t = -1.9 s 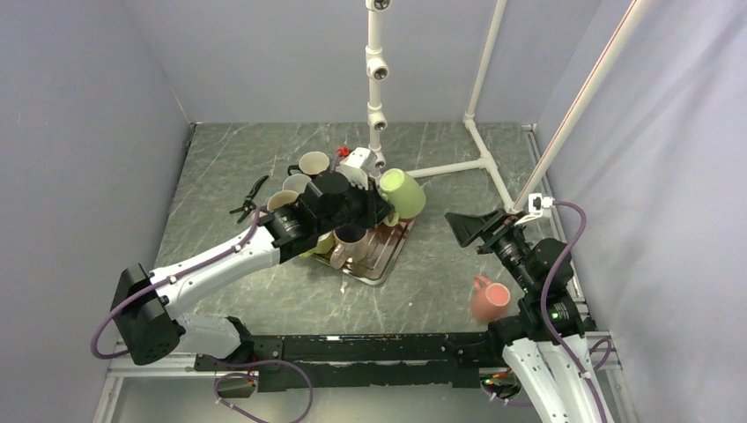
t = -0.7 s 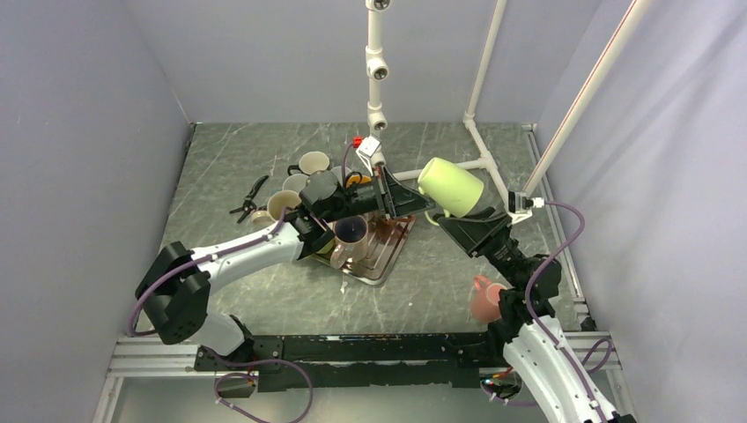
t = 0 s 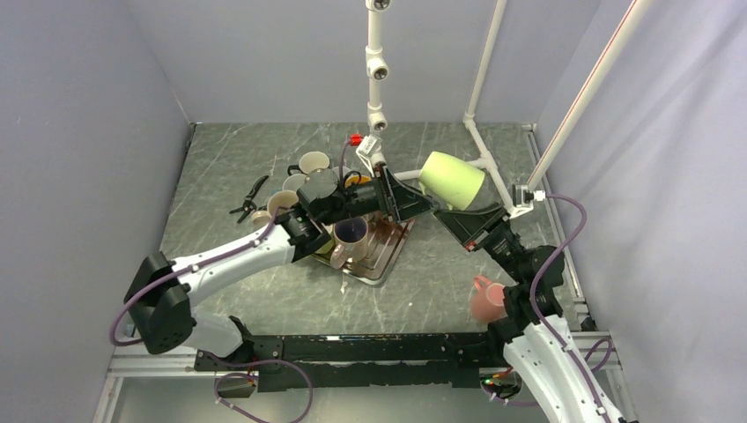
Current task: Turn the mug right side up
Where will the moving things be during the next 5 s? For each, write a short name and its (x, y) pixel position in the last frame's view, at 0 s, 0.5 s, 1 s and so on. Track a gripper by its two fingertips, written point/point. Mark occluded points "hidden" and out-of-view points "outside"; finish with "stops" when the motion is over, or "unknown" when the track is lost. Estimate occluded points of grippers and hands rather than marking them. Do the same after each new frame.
light green mug: (452, 181) (433, 193) (416, 233) (402, 236) (392, 233) (388, 231) stops
robot's left gripper: (432, 199)/(438, 203) (379, 202)/(400, 210) (336, 209)/(362, 215) (324, 210)/(352, 216) (322, 211)/(349, 217) (316, 213)/(344, 219) (309, 214)/(337, 219) (308, 215)/(336, 220) (308, 215)/(336, 220) (309, 217)/(338, 222) (377, 233)/(400, 252)
robot's right gripper: (436, 209)/(436, 208) (430, 220)/(432, 219) (419, 263)/(422, 262) (413, 259)/(416, 258) (405, 255)/(408, 254) (400, 248)/(402, 246) (396, 245)/(407, 238) (400, 237)/(412, 229) (402, 234)/(413, 227) (416, 222)/(440, 216) (490, 218)/(515, 233)

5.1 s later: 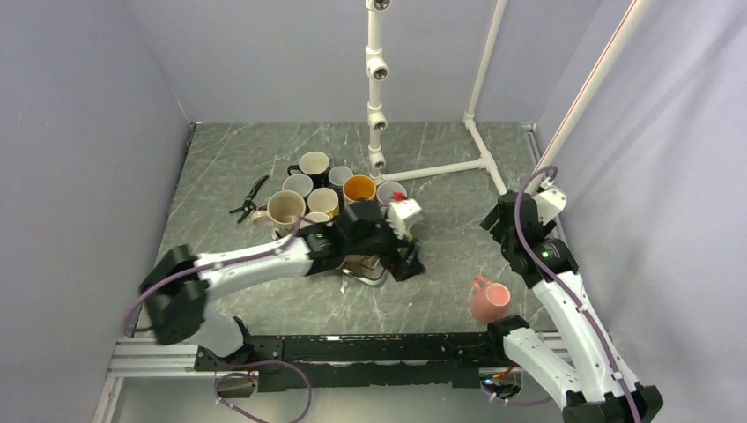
salmon pink mug: (489, 300) (489, 300) (489, 300) (491, 303) (492, 303) (489, 302) (481, 296) (472, 292) (460, 294) (454, 298) (449, 302)
robot's left gripper: (409, 245)/(424, 269) (473, 259)/(476, 277) (478, 271)/(479, 288) (488, 267)/(489, 287) (489, 273)/(489, 290) (487, 281)/(487, 282) (468, 267)/(468, 268) (455, 266)/(455, 266) (431, 276)/(431, 276) (416, 285)/(431, 297) (423, 281)/(432, 305)
robot's right gripper: (494, 218)/(518, 235) (504, 224)/(523, 244) (507, 228)/(525, 248) (506, 228)/(523, 247) (508, 229)/(525, 248) (513, 233)/(531, 252) (502, 237)/(521, 255) (476, 247)/(497, 261) (458, 252)/(478, 262) (446, 261)/(459, 266) (449, 259)/(464, 265)

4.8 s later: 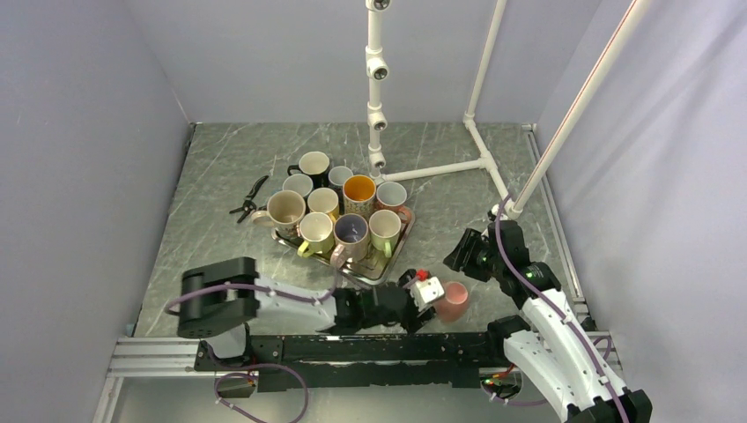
salmon pink mug: (449, 301) (449, 302) (448, 303) (448, 304) (454, 299) (444, 273) (440, 236) (441, 204) (447, 185) (446, 178) (445, 171)
robot's left gripper: (422, 290)/(433, 313) (426, 277)/(429, 298) (435, 289)/(432, 304) (435, 292)/(433, 304) (440, 297)/(440, 298) (429, 278)/(429, 279) (431, 245)/(432, 246) (427, 216)/(427, 217) (429, 200)/(430, 200) (430, 196)/(431, 196) (427, 193)/(427, 194)
robot's right gripper: (446, 260)/(461, 266) (465, 251)/(481, 260) (475, 251)/(491, 262) (478, 250)/(493, 262) (481, 250)/(496, 262) (474, 246)/(491, 257) (448, 237)/(464, 242) (443, 237)/(449, 238) (438, 224)/(434, 220) (441, 209)/(437, 204) (436, 200)/(436, 200)

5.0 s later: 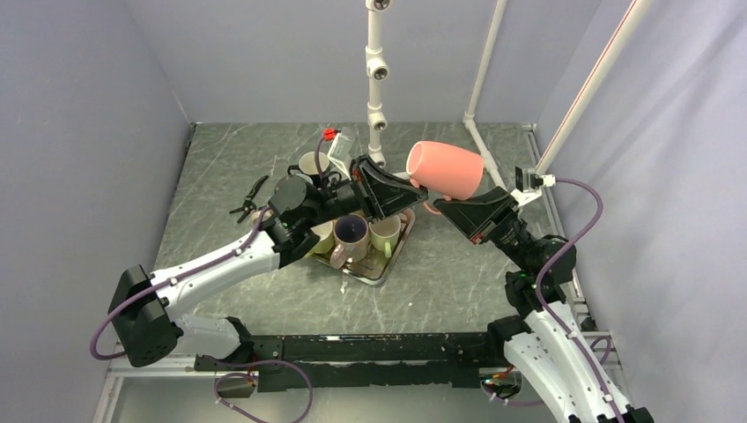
salmon pink mug: (445, 171) (432, 190) (408, 230) (388, 262) (382, 258) (377, 254) stops
robot's left gripper: (427, 192)/(427, 194) (358, 201)/(376, 210) (305, 211)/(331, 216) (292, 212)/(322, 216) (293, 212)/(323, 217) (295, 213)/(325, 219) (301, 216)/(331, 223) (294, 215)/(327, 220) (252, 227)/(290, 224) (207, 251)/(244, 244) (198, 259)/(234, 252)
robot's right gripper: (436, 200)/(436, 199) (435, 216)/(436, 216) (423, 259)/(425, 258) (403, 285)/(406, 283) (389, 275)/(392, 273) (390, 270)/(393, 268) (389, 276)/(392, 274) (381, 273)/(390, 268) (375, 260)/(396, 249) (433, 224)/(474, 218) (476, 211)/(517, 213)

